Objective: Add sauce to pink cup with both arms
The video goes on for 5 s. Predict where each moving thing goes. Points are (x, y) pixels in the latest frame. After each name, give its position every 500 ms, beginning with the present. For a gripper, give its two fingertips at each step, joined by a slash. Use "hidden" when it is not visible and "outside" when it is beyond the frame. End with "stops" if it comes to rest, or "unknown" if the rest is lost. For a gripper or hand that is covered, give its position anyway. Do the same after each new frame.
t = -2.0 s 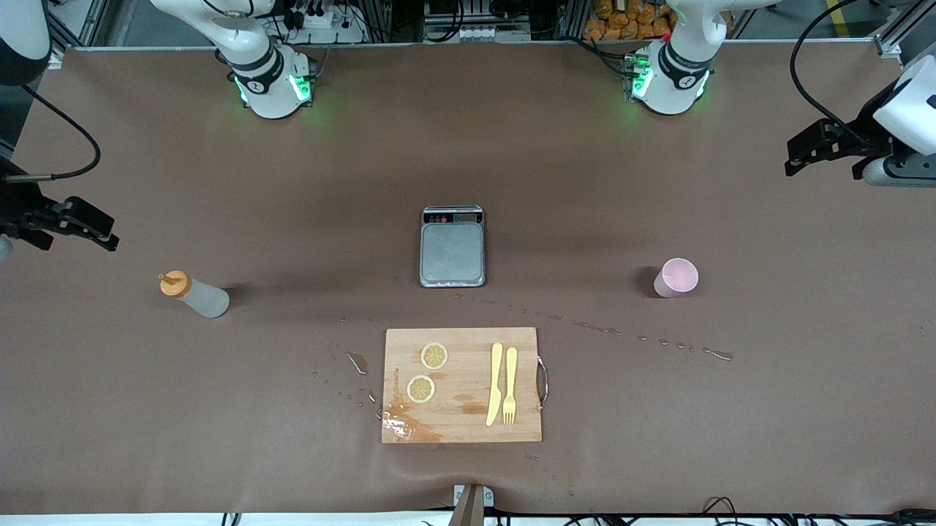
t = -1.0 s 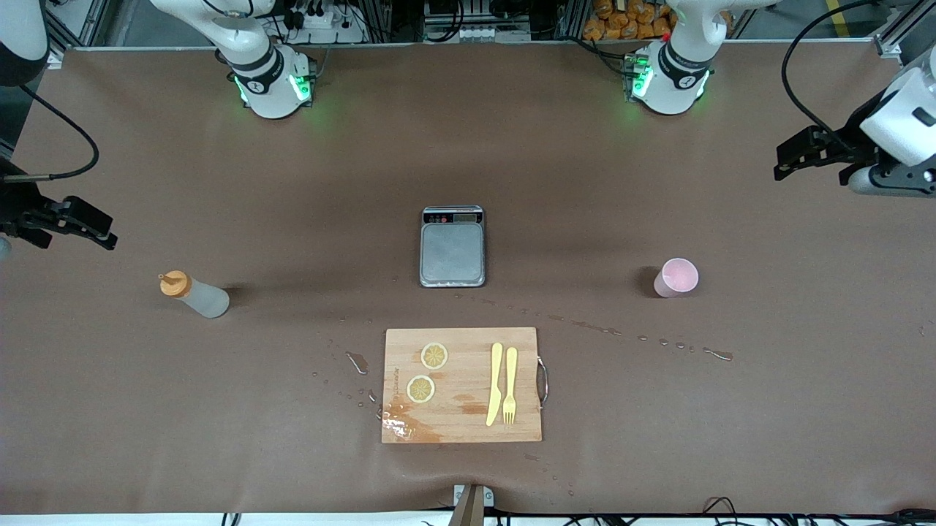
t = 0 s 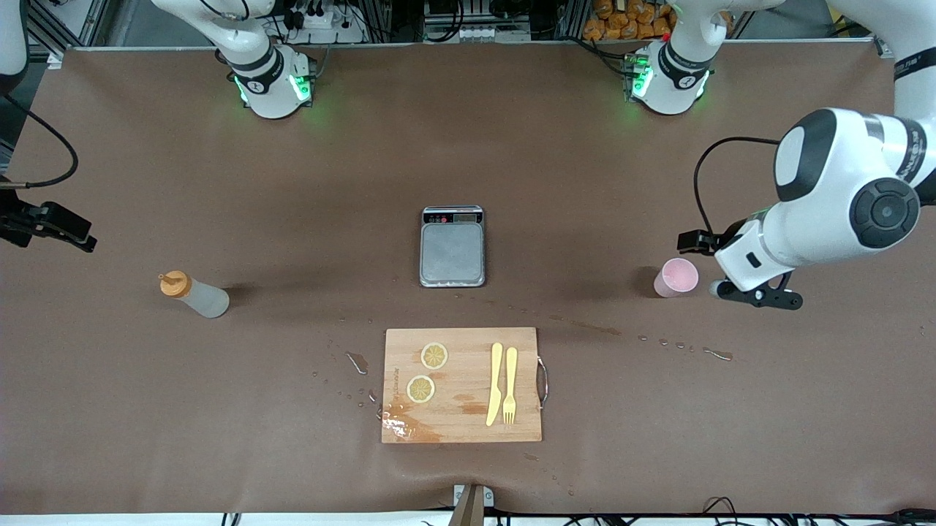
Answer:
pink cup: (676, 278) (676, 278) (676, 278) (676, 278) (676, 278) (676, 277) (677, 276) (669, 279) (635, 276) (617, 275) hidden
robot's left gripper: (684, 249)/(731, 257) (678, 267)/(722, 273) (686, 278)/(728, 282) (678, 279)/(718, 284) (675, 275)/(709, 280) (687, 277)/(693, 277) (689, 277)/(690, 278) (699, 285)/(700, 285) (681, 287)/(683, 287) (582, 264)/(584, 264) (496, 242)/(498, 243)
robot's right gripper: (31, 242)/(91, 247) (20, 227)/(71, 242) (49, 228)/(80, 255) (93, 240)/(102, 274) (129, 257)/(124, 294) (158, 267)/(149, 305) (183, 276)/(174, 313) (194, 284)/(185, 320) (203, 286)/(195, 321) (211, 282)/(205, 316) (215, 290)/(211, 311)

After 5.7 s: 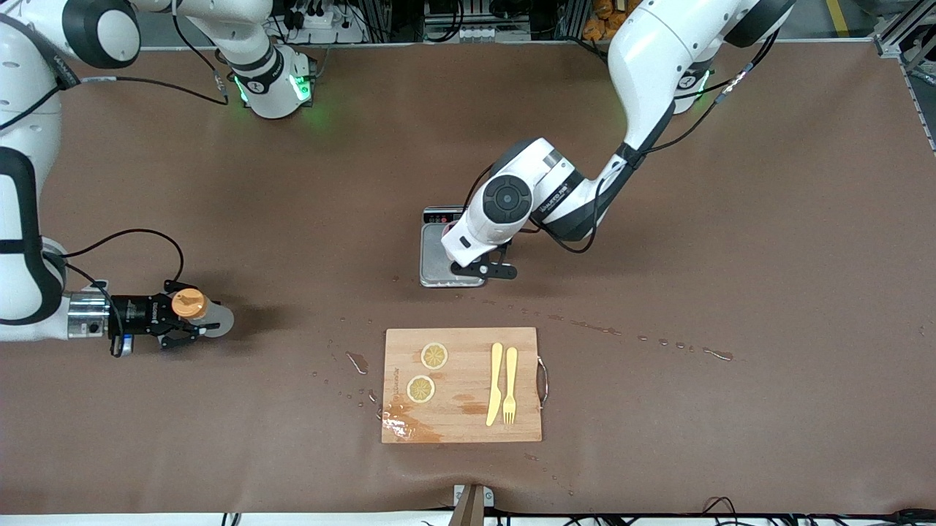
sauce bottle with orange cap: (203, 313) (217, 313) (241, 308) (280, 296) (331, 277) (370, 257) (380, 245) hidden hidden hidden hidden
robot's left gripper: (473, 240)/(475, 241) (457, 247)/(477, 249) (466, 257)/(512, 259) (638, 283)/(688, 276) (734, 264)/(788, 260) (759, 216)/(819, 213) (753, 200)/(814, 201) (781, 190)/(842, 190) (776, 187)/(838, 187) (771, 187)/(833, 188) (767, 186)/(828, 188)
robot's right gripper: (220, 304)/(219, 324) (232, 306)/(233, 326) (248, 301)/(250, 322) (278, 286)/(279, 308) (325, 267)/(325, 286) (347, 248)/(346, 267) (352, 223)/(351, 242) (348, 222)/(347, 240) (357, 226)/(355, 244) (364, 227)/(363, 245) (368, 228)/(366, 246)

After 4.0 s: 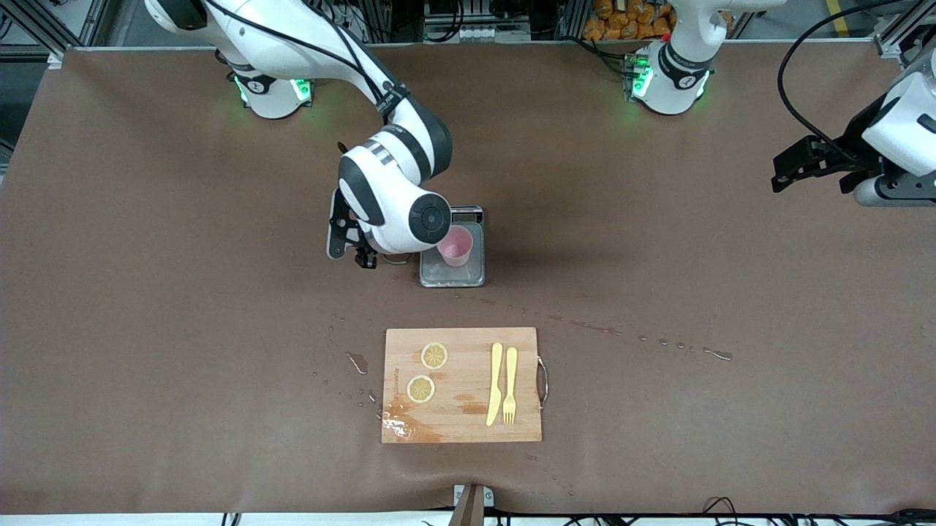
sauce bottle with orange cap: hidden hidden hidden hidden (337, 257) (281, 265) (213, 274) (191, 280) stops
robot's right gripper: (356, 226)/(354, 244) (364, 228)/(362, 245) (368, 228)/(367, 245) (353, 238)/(352, 256) (316, 243)/(317, 262) (274, 256)/(278, 276) (222, 268)/(228, 287) (205, 273)/(209, 289) (201, 272)/(204, 286) (199, 270)/(200, 284) (192, 267)/(195, 299)

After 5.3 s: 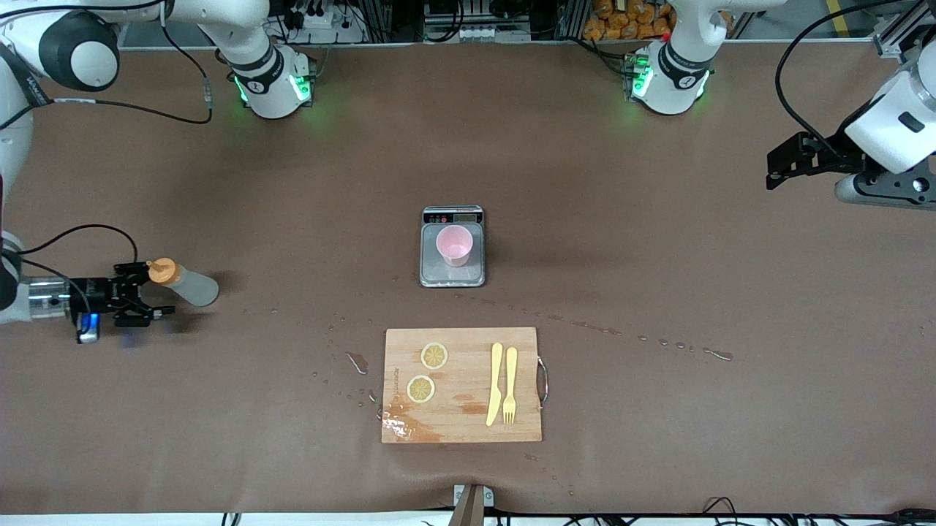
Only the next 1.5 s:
robot's right gripper: (171, 275)/(174, 307) (126, 283)/(134, 314) (110, 284)/(138, 310) (86, 280)/(130, 289)

